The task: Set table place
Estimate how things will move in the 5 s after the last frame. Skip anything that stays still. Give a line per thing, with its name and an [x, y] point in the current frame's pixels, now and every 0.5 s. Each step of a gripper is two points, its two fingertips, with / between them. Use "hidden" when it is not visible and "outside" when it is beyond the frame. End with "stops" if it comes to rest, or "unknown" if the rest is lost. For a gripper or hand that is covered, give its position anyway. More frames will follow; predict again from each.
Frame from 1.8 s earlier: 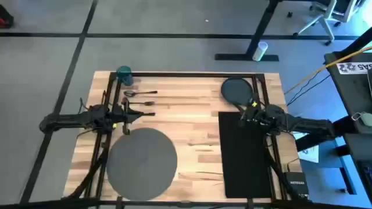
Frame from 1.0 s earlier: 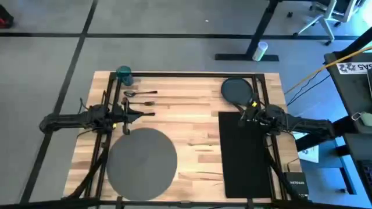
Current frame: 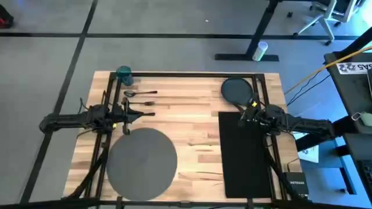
left gripper: [144, 114]/[144, 113] [144, 114]/[144, 113] [144, 114]/[144, 113] [144, 111]/[144, 110] [144, 110]/[144, 109] [145, 109]/[145, 107] [146, 107]/[146, 105] [150, 106]/[150, 104] [160, 109]/[160, 107] [171, 110]/[171, 109] [188, 107]/[188, 106]
right gripper: [233, 104]/[234, 103] [233, 104]/[234, 103] [233, 103]/[234, 102] [233, 103]/[234, 102] [233, 103]/[234, 102] [233, 103]/[234, 102] [233, 103]/[234, 102] [233, 103]/[234, 102] [233, 103]/[234, 102] [233, 102]/[234, 101] [238, 97]/[239, 96]

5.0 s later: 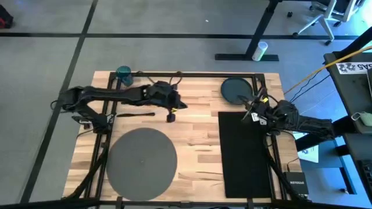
black rectangular placemat: [243, 154] [243, 154] [243, 154] [243, 154] [243, 154] [242, 154] [231, 153] [221, 150] [220, 150] [220, 149] [214, 147]
left gripper: [188, 107]/[188, 106] [207, 113]/[208, 111] [212, 116]/[213, 114] [217, 118]/[218, 116] [218, 121]/[219, 119] [216, 123]/[217, 121] [209, 125]/[210, 124] [203, 129]/[205, 128] [208, 125]/[209, 124] [210, 120]/[212, 119] [204, 120]/[206, 118]

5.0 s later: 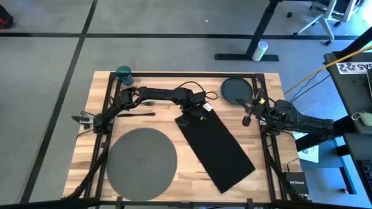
black rectangular placemat: [214, 147] [212, 150] [211, 152] [212, 152] [212, 152] [210, 152] [208, 151] [208, 150] [207, 150] [206, 149] [205, 142]
left gripper: [204, 120]/[206, 118] [202, 130]/[204, 129] [201, 129]/[203, 128] [201, 126]/[203, 125] [198, 129]/[200, 128] [195, 130]/[197, 129] [192, 130]/[194, 129] [191, 135]/[193, 134] [188, 142]/[190, 141] [184, 150]/[186, 149] [185, 145]/[187, 144]
right gripper: [236, 100]/[237, 99] [235, 104]/[236, 103] [234, 110]/[235, 108] [239, 129]/[239, 127] [241, 148]/[239, 145] [235, 153]/[233, 150] [232, 152]/[231, 148] [233, 148]/[232, 145] [234, 147]/[232, 144] [234, 144]/[232, 142] [233, 138]/[232, 134]

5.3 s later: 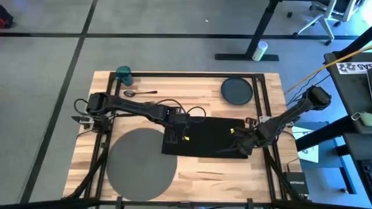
left gripper: [187, 140]/[189, 139] [181, 145]/[187, 144] [181, 146]/[187, 145] [180, 144]/[185, 144] [178, 143]/[184, 142] [180, 142]/[185, 142] [183, 142]/[187, 141] stops

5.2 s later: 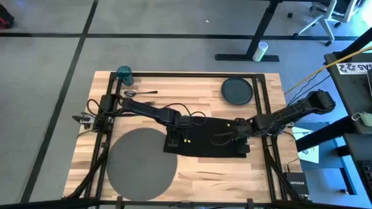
black rectangular placemat: [205, 137] [205, 134] [204, 131] [204, 128] [203, 117] [203, 116] [204, 118] [205, 120] [206, 123] [205, 125] [204, 130]
left gripper: [185, 142]/[189, 141] [183, 138]/[186, 137] [180, 135]/[183, 133] [178, 131]/[180, 129] [176, 123]/[178, 121] [176, 118]/[178, 116] [178, 123]/[180, 121] [181, 131]/[183, 129] [183, 137]/[185, 135] [181, 137]/[183, 134] [180, 136]/[182, 134]
right gripper: [228, 128]/[228, 125] [227, 126]/[227, 123] [226, 124]/[226, 121] [226, 122]/[225, 120] [226, 117]/[226, 115] [226, 114]/[226, 111] [227, 115]/[227, 113] [227, 117]/[227, 115] [228, 119]/[227, 117] [226, 124]/[226, 122] [224, 130]/[223, 127]

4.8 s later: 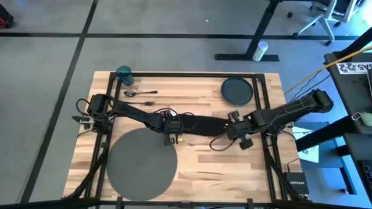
black rectangular placemat: [204, 126] [203, 135] [202, 142] [203, 138] [203, 130] [202, 126] [200, 131] [199, 135] [201, 132] [202, 130] [202, 129]
left gripper: [180, 136]/[182, 134] [180, 136]/[181, 134] [179, 136]/[181, 134] [179, 136]/[181, 134] [179, 136]/[181, 134] [179, 136]/[181, 133] [179, 135]/[180, 133] [179, 133]/[181, 131] [183, 124]/[185, 122] [186, 121]/[188, 120] [188, 125]/[189, 123]
right gripper: [225, 127]/[224, 124] [222, 135]/[221, 132] [220, 136]/[219, 133] [221, 134]/[220, 132] [220, 133]/[219, 131] [218, 134]/[218, 132] [214, 141]/[213, 139] [211, 147]/[209, 145] [214, 146]/[213, 143] [218, 144]/[217, 141] [221, 142]/[220, 140]

